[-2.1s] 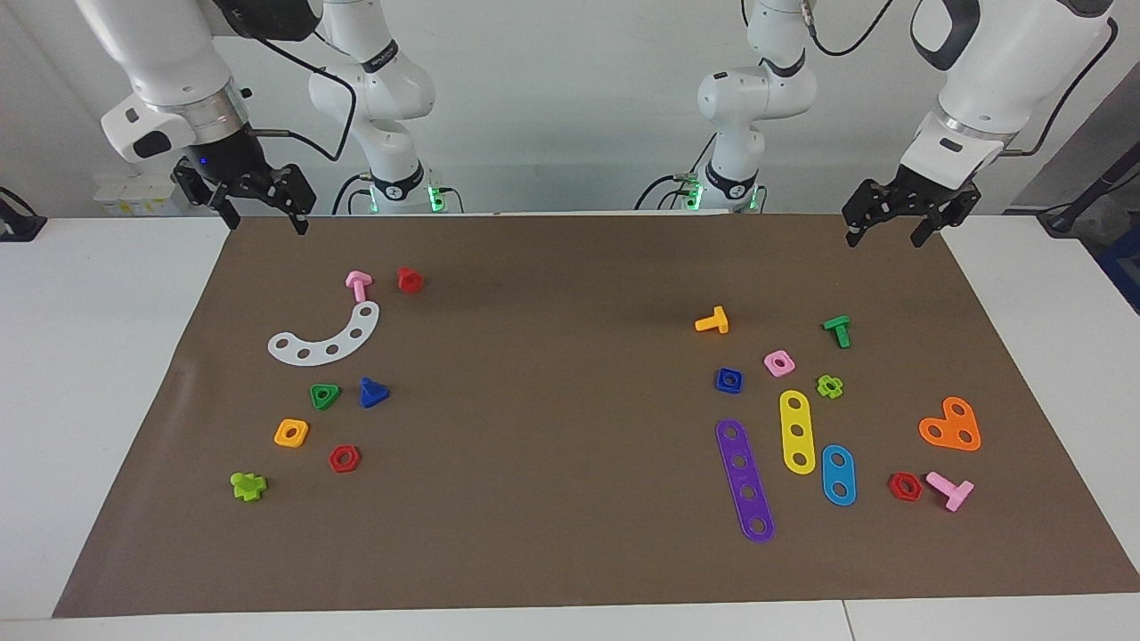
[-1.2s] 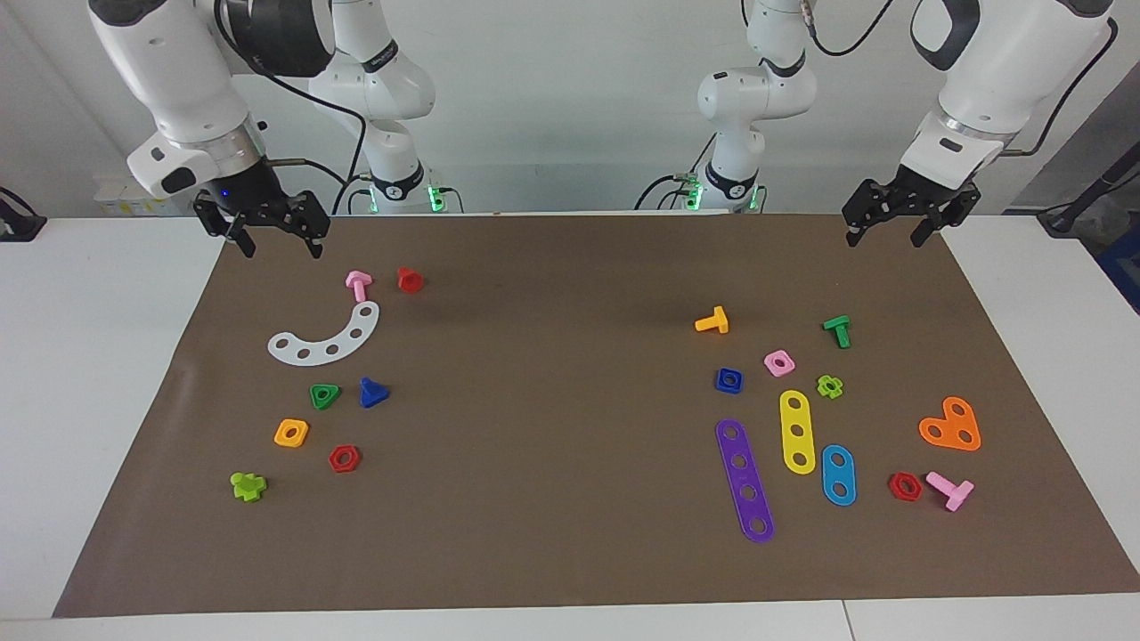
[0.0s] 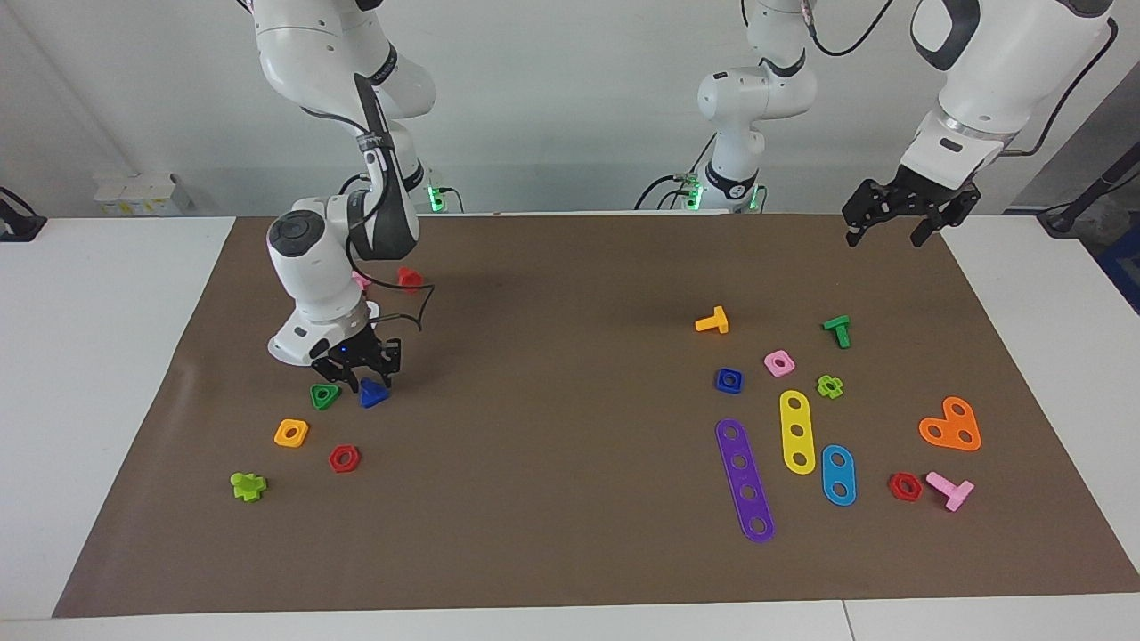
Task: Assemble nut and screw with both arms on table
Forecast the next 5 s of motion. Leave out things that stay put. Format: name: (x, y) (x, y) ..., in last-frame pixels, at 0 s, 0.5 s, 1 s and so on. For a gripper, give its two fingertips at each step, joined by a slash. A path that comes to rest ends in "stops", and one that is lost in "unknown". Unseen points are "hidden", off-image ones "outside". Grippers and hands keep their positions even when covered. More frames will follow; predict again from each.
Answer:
blue triangular-head screw: (372, 394) (372, 394) (374, 394) (393, 394) (504, 387) (571, 398) stops
robot's left gripper: (856, 241)/(916, 240) (856, 241)/(916, 240) (856, 241)/(916, 240) (853, 240)/(913, 240) (854, 240)/(915, 240) (853, 241)/(914, 240) (847, 239)/(907, 240) (840, 242)/(897, 242) (787, 317)/(839, 319) (746, 353)/(794, 358) (722, 373)/(764, 381)
robot's right gripper: (355, 388)/(388, 383) (360, 397)/(383, 393) (366, 396)/(377, 395) (371, 398)/(383, 398) (507, 388)/(519, 388) (563, 402)/(573, 404) (561, 403)/(572, 405) (504, 388)/(555, 400) (330, 343)/(389, 357) (240, 252)/(299, 265) (251, 250)/(310, 261)

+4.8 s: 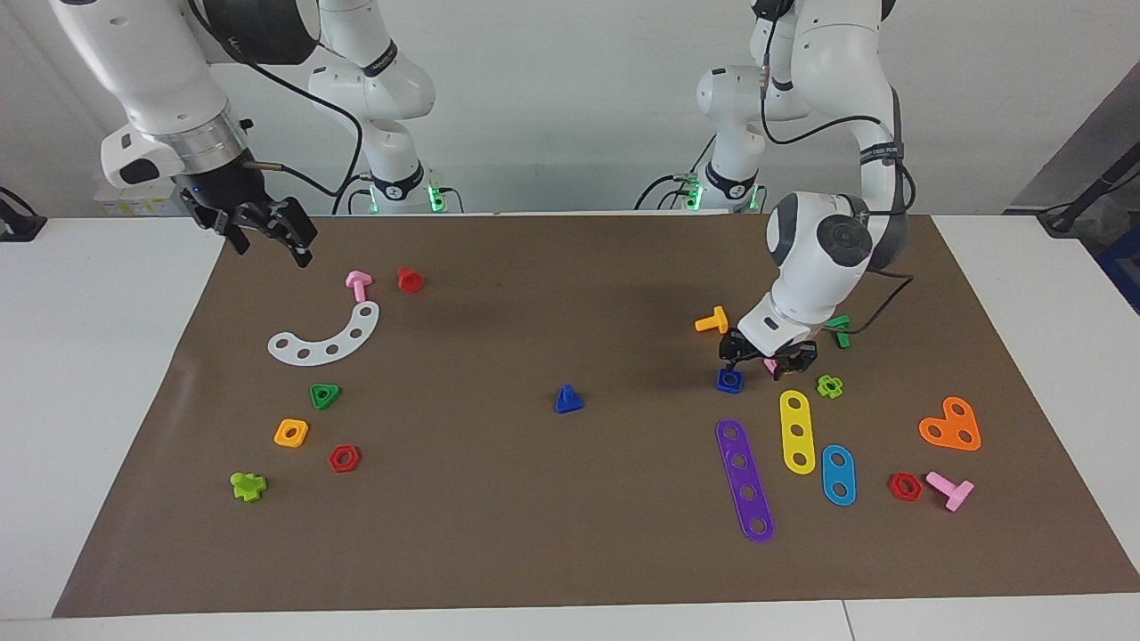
blue square nut: (729, 381) (729, 381) (729, 381) (729, 381) (729, 381) (724, 381) (677, 363) (609, 369) (574, 375) (565, 378) (565, 384)
robot's left gripper: (730, 369)/(774, 376) (712, 375)/(750, 384) (713, 374)/(746, 383) (714, 373)/(744, 382) (717, 375)/(740, 382) (717, 376)/(740, 382) (663, 359)/(687, 362) (593, 366)/(619, 368) (558, 370)/(583, 374) (553, 375)/(578, 379) (554, 379)/(579, 382)

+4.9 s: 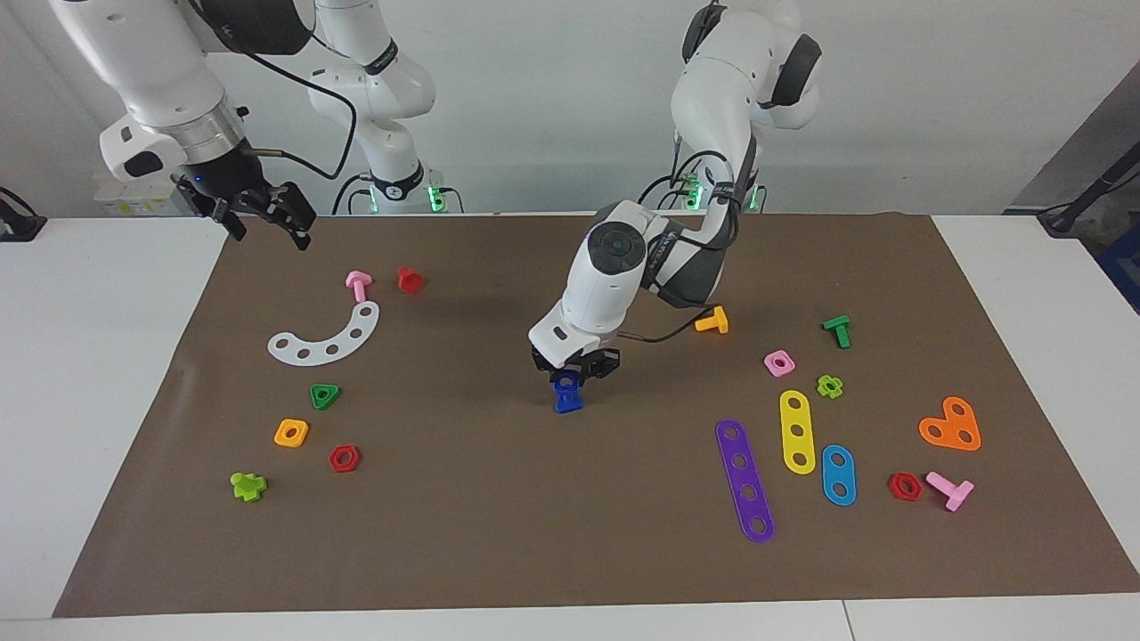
robot's left gripper: (553, 379)/(578, 382) (558, 386)/(583, 389) (560, 389)/(584, 392) (562, 392)/(586, 395) (555, 390)/(595, 395) (590, 386)/(631, 386) (749, 371)/(791, 367) (813, 336)/(855, 333) (822, 242)/(867, 238) (826, 226)/(876, 221) (831, 218)/(889, 217)

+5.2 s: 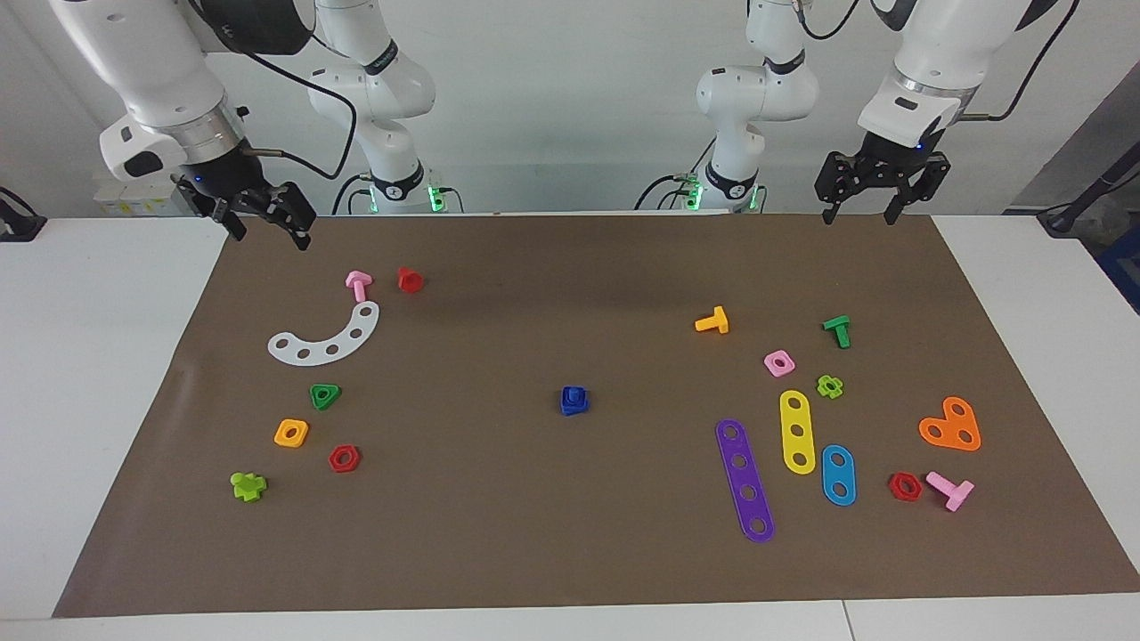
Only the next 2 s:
robot's left gripper: (832, 218)/(890, 218) (860, 211)/(920, 209) stops

